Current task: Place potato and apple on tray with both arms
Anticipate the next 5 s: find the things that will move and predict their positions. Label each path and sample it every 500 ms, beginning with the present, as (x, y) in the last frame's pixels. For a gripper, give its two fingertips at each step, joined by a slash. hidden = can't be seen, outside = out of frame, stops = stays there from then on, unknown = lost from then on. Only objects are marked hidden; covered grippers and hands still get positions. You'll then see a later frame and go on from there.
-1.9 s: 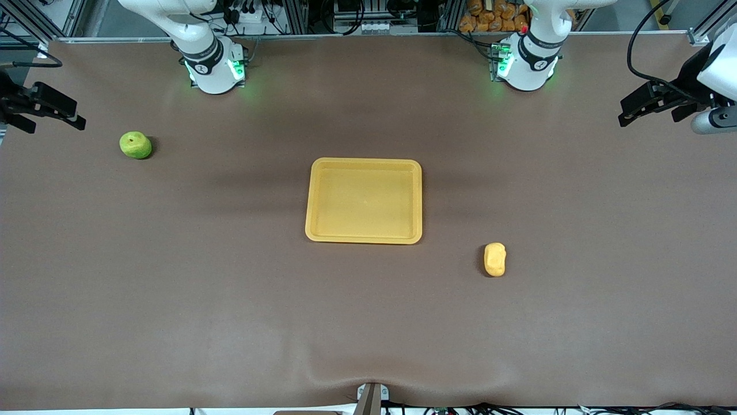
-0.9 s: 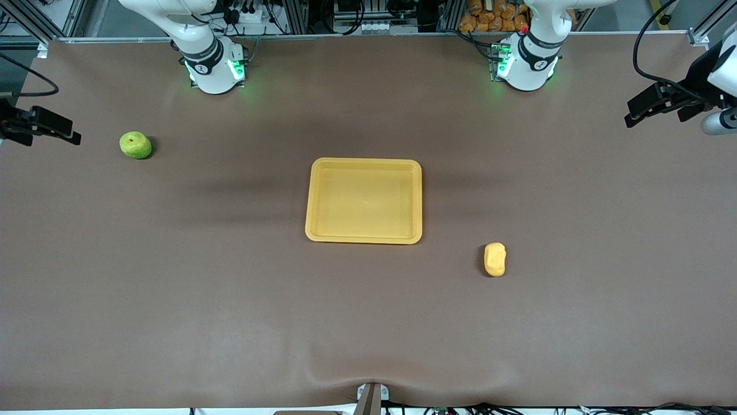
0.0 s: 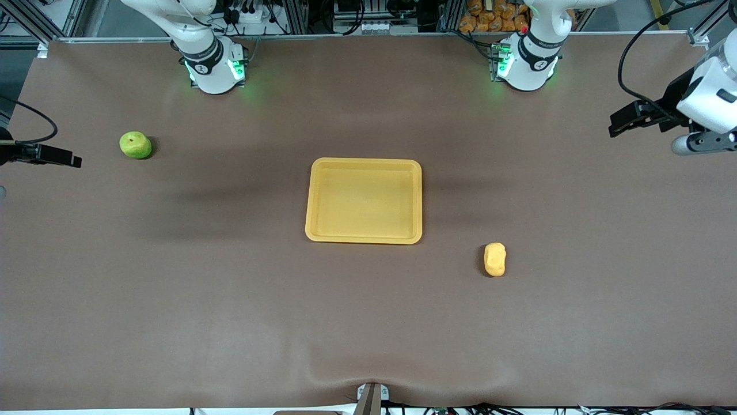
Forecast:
robot's left gripper: (616, 136)/(663, 130) (596, 155)/(641, 151) (573, 177)/(615, 175) (557, 195)/(596, 194) (543, 215)/(580, 215) (530, 228)/(565, 229) (510, 244)/(542, 245) (494, 255)/(525, 257) (486, 260)/(514, 263) (488, 260)/(508, 262) (485, 261)/(501, 263)
robot's right gripper: (41, 160)/(79, 163) (44, 162)/(79, 168) (57, 162)/(88, 170) (59, 163)/(92, 171) (76, 160)/(106, 168) (90, 153)/(119, 160) (99, 149)/(127, 156) (109, 144)/(136, 152) (112, 144)/(139, 151) (114, 141)/(140, 149) (121, 142)/(146, 149)

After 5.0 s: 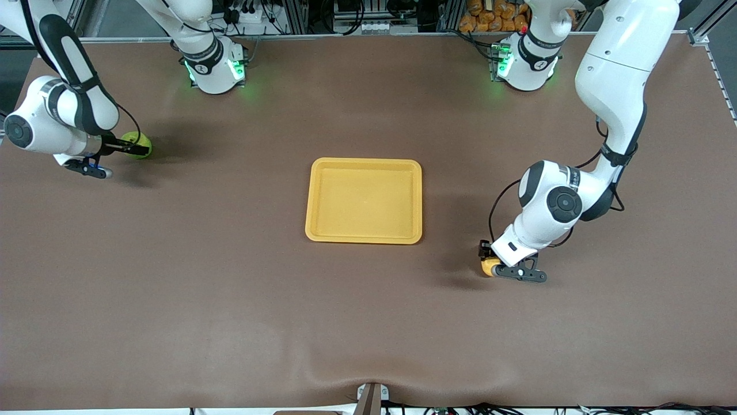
green apple: (136, 145) (135, 143) (134, 140) (130, 143) (125, 147) (125, 154) (133, 161) (145, 166) (160, 170) (186, 172) (213, 173)
yellow potato: (493, 261) (483, 253) (474, 246) hidden hidden hidden (407, 206) (406, 206) (405, 206) hidden (405, 206)
robot's left gripper: (485, 260)/(502, 263) (484, 259)/(501, 261) (473, 248)/(491, 251) (440, 235)/(458, 240) (413, 216)/(431, 219) (398, 204)/(415, 205) (398, 205)/(415, 206) (398, 206)/(414, 207) (393, 209)/(423, 211) (405, 212)/(439, 212) (457, 214)/(497, 210)
robot's right gripper: (120, 142)/(145, 150) (126, 141)/(149, 148) (125, 136)/(148, 142) (121, 137)/(145, 143) (113, 145)/(138, 151) (112, 152)/(137, 158) (124, 159)/(148, 164) (134, 165)/(158, 170) (150, 168)/(174, 173) (176, 169)/(201, 176) (204, 170)/(230, 179)

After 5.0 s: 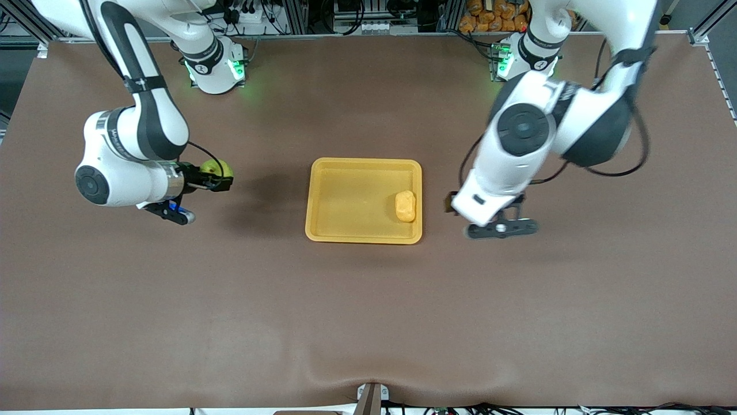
green apple: (215, 173) (251, 172) (294, 177) (317, 184) (324, 192) (329, 196) stops
robot's left gripper: (463, 214)/(502, 209) (540, 203)/(585, 198) (571, 179)/(620, 176) (601, 173)/(652, 174) (618, 169)/(671, 171) (629, 160)/(682, 162) (626, 143)/(680, 145) (622, 126)/(674, 126) stops
robot's right gripper: (206, 170)/(231, 180) (238, 169)/(263, 181) (283, 173)/(306, 186) (307, 179)/(329, 194) (315, 189)/(336, 205) (320, 189)/(341, 204) (321, 187)/(343, 205) (313, 182)/(336, 200) (295, 186)/(321, 206) (257, 199)/(284, 222) (213, 197)/(240, 223)

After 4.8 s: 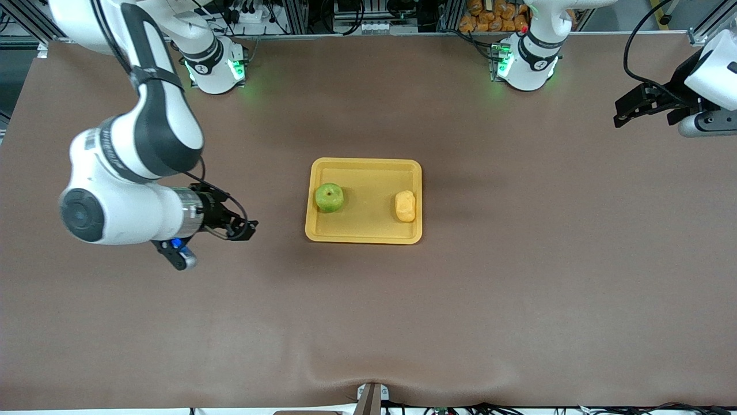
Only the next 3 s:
robot's right gripper: (229, 198)/(255, 223) (179, 187)/(212, 208) (101, 167)/(138, 182) (50, 149)/(91, 154) (32, 135)/(77, 135) (16, 129)/(65, 128) (18, 133)/(68, 133)

